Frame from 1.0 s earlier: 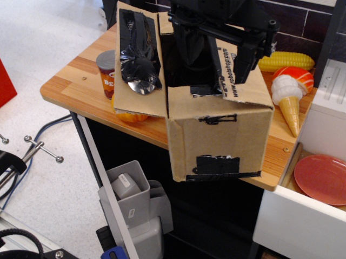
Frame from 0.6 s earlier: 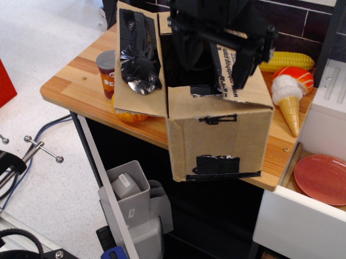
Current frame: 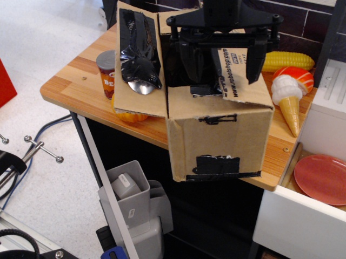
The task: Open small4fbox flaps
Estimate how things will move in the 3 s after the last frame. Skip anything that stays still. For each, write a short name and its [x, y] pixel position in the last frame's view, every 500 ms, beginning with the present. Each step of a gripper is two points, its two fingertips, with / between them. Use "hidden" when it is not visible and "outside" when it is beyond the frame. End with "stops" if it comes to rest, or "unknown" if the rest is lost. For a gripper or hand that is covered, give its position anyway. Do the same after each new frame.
cardboard box: [197, 97] [198, 97] [203, 95] [207, 93] [214, 88] [220, 86] [225, 85]
black robot gripper: [196, 83]/[251, 84] [208, 82]/[262, 79] [218, 76]/[273, 75] [227, 70]/[284, 71] [259, 59]/[316, 61] [283, 54]/[338, 57] [295, 55]/[345, 58]

